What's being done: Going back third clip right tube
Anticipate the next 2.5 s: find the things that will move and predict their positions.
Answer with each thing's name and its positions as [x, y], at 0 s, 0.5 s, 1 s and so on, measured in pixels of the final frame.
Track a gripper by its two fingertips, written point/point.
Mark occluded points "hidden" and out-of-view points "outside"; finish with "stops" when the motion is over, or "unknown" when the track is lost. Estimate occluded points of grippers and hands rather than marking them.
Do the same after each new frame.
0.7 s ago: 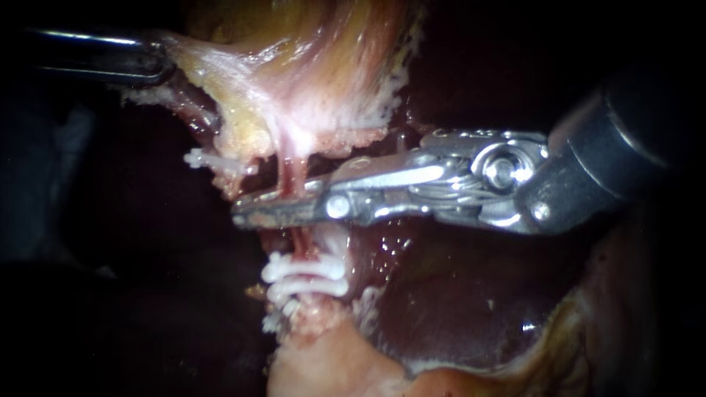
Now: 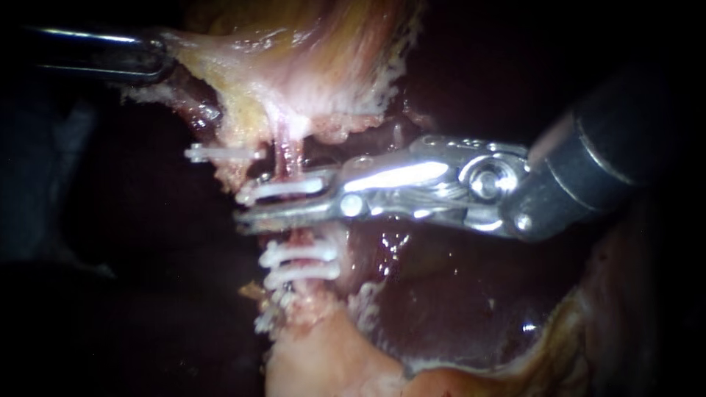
white surgical clip: [285, 190] [286, 185] [287, 180] [297, 179] [313, 182] [329, 184]
yellowish gallbladder: [289, 62] [290, 62] [291, 62] [297, 63] [307, 64] [317, 66]
left gripper: [165, 47]/[165, 73] [166, 48]/[166, 73] [166, 48]/[166, 74] [182, 54]/[181, 80] [209, 62]/[206, 89] [235, 71]/[231, 99]
right gripper: [247, 185]/[237, 222] [291, 179]/[282, 228] [335, 172]/[326, 235] [369, 175]/[362, 244] [394, 183]/[392, 255] [420, 191]/[422, 267]

